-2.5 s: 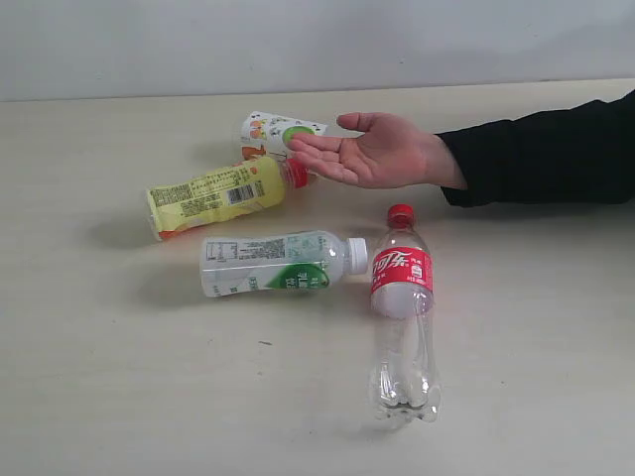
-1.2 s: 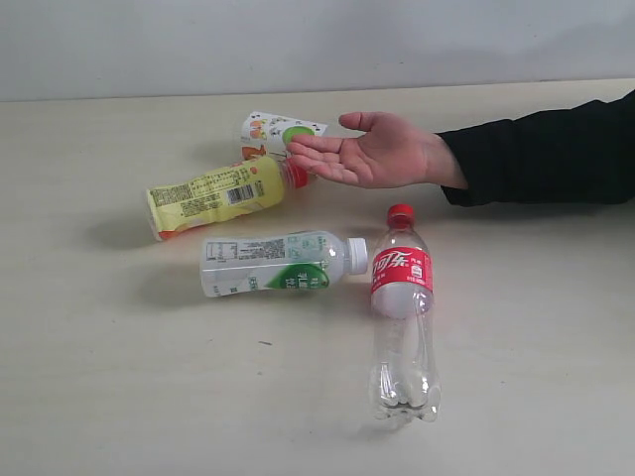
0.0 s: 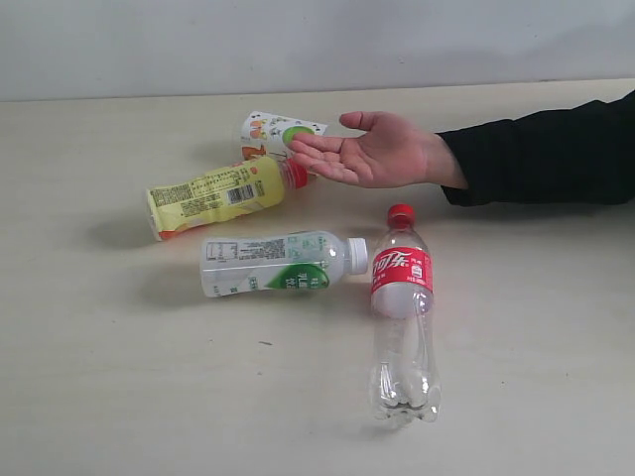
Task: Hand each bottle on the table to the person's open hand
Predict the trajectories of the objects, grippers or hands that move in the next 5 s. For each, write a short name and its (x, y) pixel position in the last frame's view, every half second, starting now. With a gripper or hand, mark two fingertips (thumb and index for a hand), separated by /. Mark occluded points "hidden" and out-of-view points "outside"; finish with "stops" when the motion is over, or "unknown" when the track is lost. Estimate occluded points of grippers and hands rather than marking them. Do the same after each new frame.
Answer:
clear cola bottle with red label: (403, 313) (403, 313) (403, 313) (403, 313) (403, 313) (403, 313) (408, 315) (399, 250) (387, 167) (342, 93) (356, 118)
white bottle with green label: (281, 264) (281, 264) (281, 264) (281, 264) (281, 264) (281, 264) (281, 264) (276, 264) (269, 264) stops
robot's right gripper: outside outside outside (503, 278)/(503, 278) (401, 326)/(456, 317) (355, 308)/(443, 302) (366, 330)/(444, 322) (383, 331)/(430, 332) (376, 255)/(427, 253) (311, 107)/(354, 99) (342, 144)/(380, 135)

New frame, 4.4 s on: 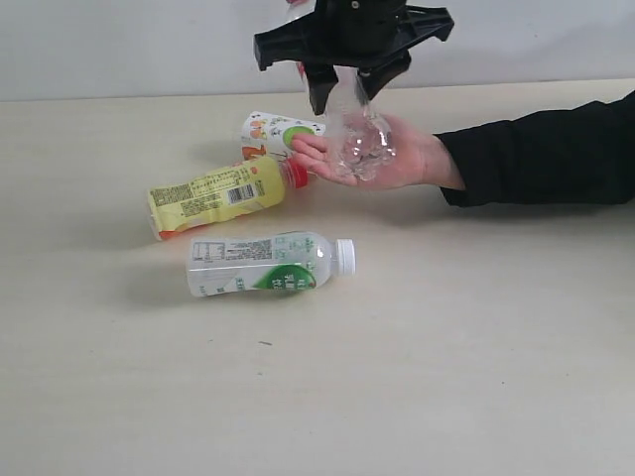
clear cola bottle with red label: (338, 87) (356, 115) (354, 132) (357, 132) (406, 127) hidden hidden hidden hidden hidden hidden
person's hand: (342, 120)/(295, 137) (345, 117)/(297, 132) (349, 117)/(303, 124) (353, 115)/(307, 123) (417, 98)/(359, 111) outside outside outside (346, 131)/(307, 139) (348, 135)/(307, 149) (348, 135)/(307, 152)
robot's right gripper: (321, 107)/(367, 100) (343, 139)/(382, 130) (337, 154)/(382, 144) (324, 126)/(393, 110) (338, 62)/(340, 62) (376, 211)/(376, 211) (358, 162)/(359, 162) (322, 147)/(323, 147) (357, 168)/(357, 168) (283, 265)/(281, 206) (271, 283)/(267, 220)

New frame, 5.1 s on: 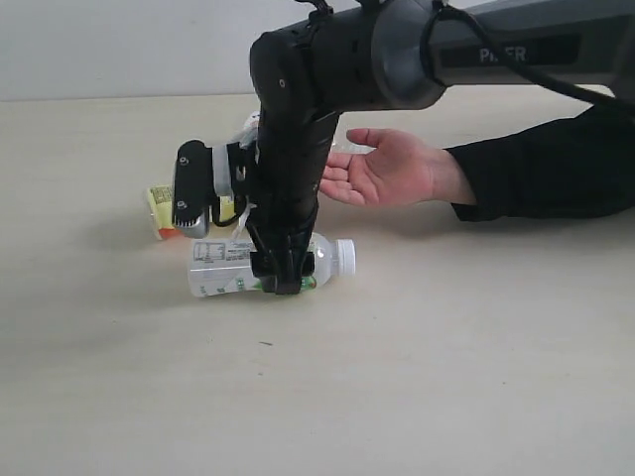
white bottle with green label: (268, 264) (268, 264) (273, 270) (288, 222) (333, 115) (384, 125) (367, 142) (362, 147) (361, 149) hidden hidden
person's hand: (348, 135)/(307, 152) (349, 139)/(307, 153) (349, 140)/(307, 155) (347, 138)/(305, 157) (349, 138)/(303, 156) (348, 136)/(304, 151) (352, 137)/(306, 148) (357, 135)/(311, 143) (372, 132)/(316, 142) outside outside
robot's right gripper: (271, 286)/(267, 225) (265, 298)/(264, 240) (266, 297)/(269, 248) (266, 259)/(277, 208) (318, 114)/(367, 81) (347, 129)/(400, 117) (336, 148)/(386, 136) (337, 147)/(389, 134) (337, 115)/(399, 96) (412, 36)/(412, 36) (563, 216)/(564, 216)

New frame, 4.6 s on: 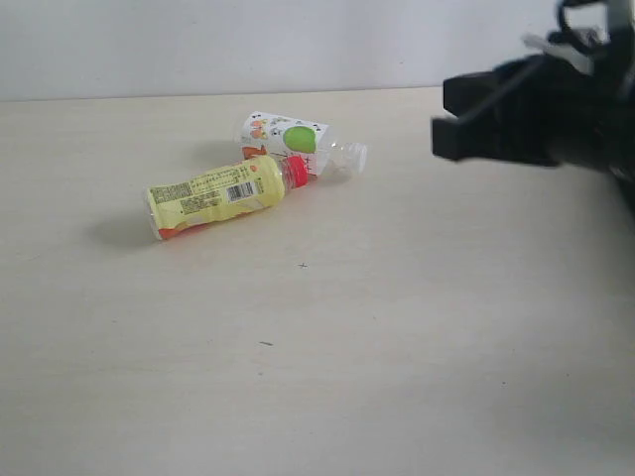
person's hand: outside outside outside outside (347, 169)/(307, 176) (343, 160)/(298, 172) (341, 156)/(297, 168) (341, 157)/(297, 171) stops
robot's left gripper: outside outside outside outside outside outside (190, 125)/(191, 125) (217, 132)/(249, 175) (226, 160)/(252, 212) (239, 146)/(262, 199) (240, 180)/(260, 232)
robot's right gripper: (439, 73)/(439, 73) (577, 227)/(578, 227) (595, 223)/(595, 223) stops

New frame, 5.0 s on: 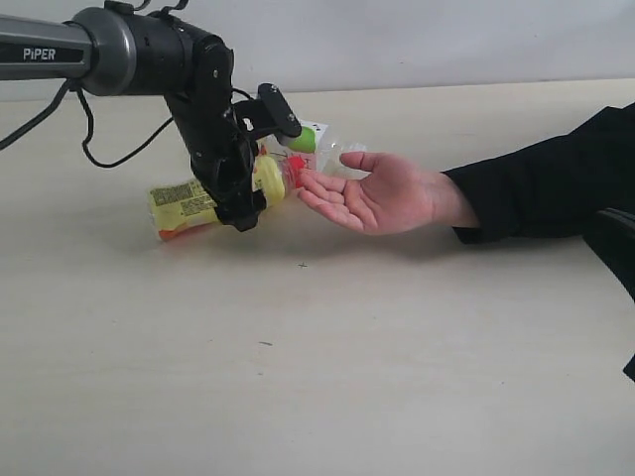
yellow bottle with red cap: (225, 195) (215, 171) (205, 146) (217, 122) (320, 96) (365, 142) (370, 165) (366, 169) (372, 163) (397, 150) hidden
person's hand: (342, 158)/(301, 172) (342, 159)/(301, 173) (342, 161)/(301, 174) (342, 161)/(300, 176) (343, 160)/(296, 177) (344, 160)/(297, 176) (348, 159)/(298, 174) (356, 157)/(299, 173) (377, 150)/(311, 166) (410, 138)/(340, 148) outside
robot's left gripper: (240, 180)/(260, 232) (244, 194)/(258, 233) (229, 180)/(244, 219) (210, 108)/(244, 143) (339, 118)/(391, 96) (377, 159)/(426, 133) (375, 184)/(422, 159) (367, 177)/(425, 146) (349, 166)/(410, 137) (314, 123)/(375, 103) (281, 38)/(324, 84)

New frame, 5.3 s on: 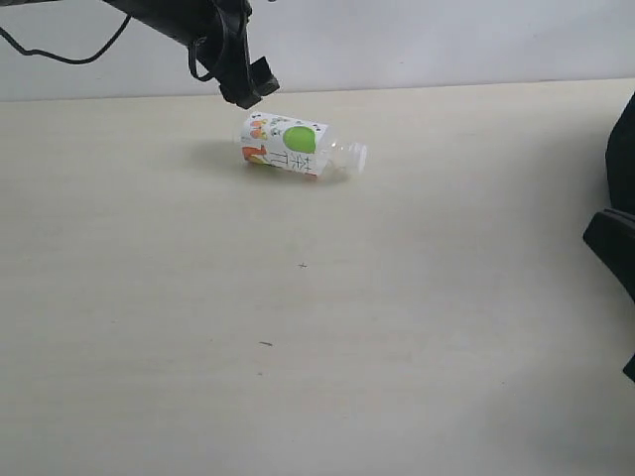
clear bottle with colorful cartoon label: (298, 146) (298, 146) (298, 146) (298, 146) (298, 146) (298, 146) (292, 143) (280, 137) (282, 133) (319, 137) (356, 140)
robot's left gripper: (266, 33)/(293, 96) (287, 40)/(299, 103) (305, 101)/(303, 159) (312, 98)/(309, 157) (309, 101)/(308, 159) (314, 88)/(312, 159) (317, 118)/(312, 186) (308, 127)/(306, 178) (274, 84)/(287, 136) (288, 56)/(330, 105) (335, 117)/(404, 144)

